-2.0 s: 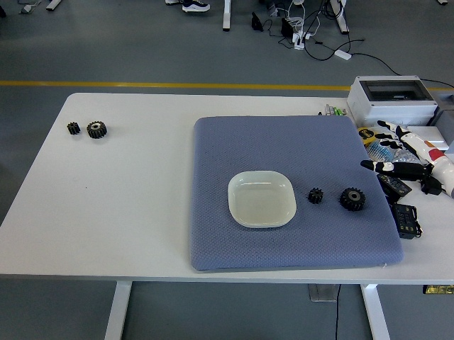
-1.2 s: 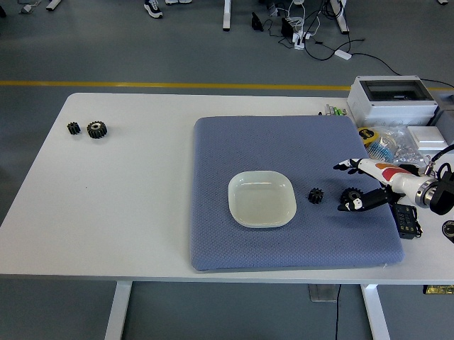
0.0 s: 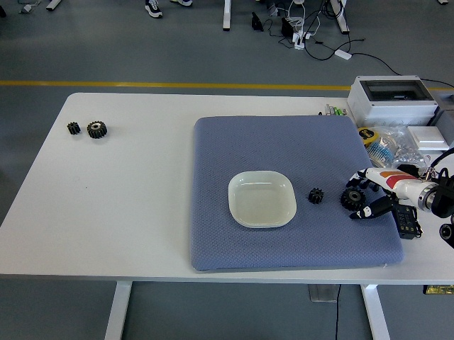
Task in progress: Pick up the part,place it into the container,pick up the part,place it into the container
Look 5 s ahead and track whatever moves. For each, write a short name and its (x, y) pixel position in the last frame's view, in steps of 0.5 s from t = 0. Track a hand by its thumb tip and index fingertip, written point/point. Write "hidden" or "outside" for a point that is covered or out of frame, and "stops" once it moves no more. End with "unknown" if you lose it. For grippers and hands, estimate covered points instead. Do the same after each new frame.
large black gear: (353, 199) (350, 202) (346, 198) (350, 186) (319, 175) (276, 185) (268, 194) (262, 202) (261, 205) stops
white and black robot hand: (350, 216)/(346, 186) (350, 213)/(347, 190) (348, 209)/(343, 186) (348, 198)/(347, 175) (317, 188)/(315, 163) (276, 198)/(271, 173) (268, 206)/(263, 181) (264, 207)/(253, 174) (280, 196)/(271, 158) (307, 191)/(305, 158) (316, 205)/(315, 177)

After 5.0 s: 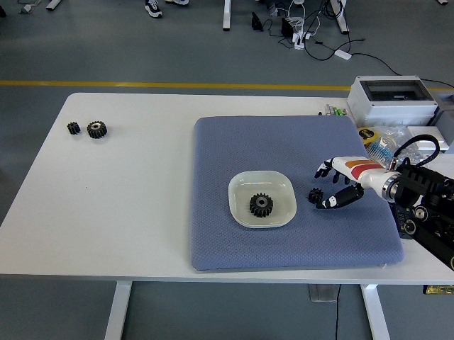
small black gear: (316, 195) (316, 195) (316, 195) (317, 191) (316, 177) (282, 173) (262, 186) (262, 196) stops
white and black robot hand: (316, 205)/(315, 177) (313, 207)/(313, 186) (313, 205)/(314, 188) (315, 200)/(317, 183) (314, 186)/(316, 169) (279, 182)/(279, 165) (262, 197)/(260, 178) (261, 205)/(260, 187) (260, 210)/(259, 191) (270, 187)/(269, 167) (308, 131)/(312, 109)

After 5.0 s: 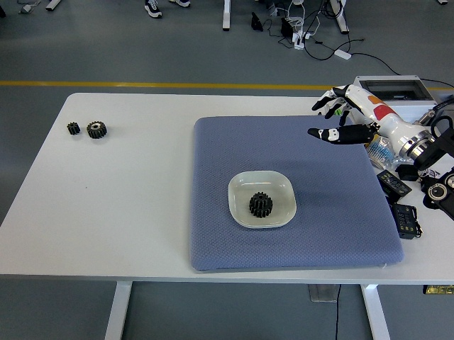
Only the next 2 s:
white and black robot hand: (308, 131)/(312, 109) (387, 103)/(387, 84) (432, 121)/(442, 99) (440, 131)/(446, 117) (446, 131)/(451, 120)

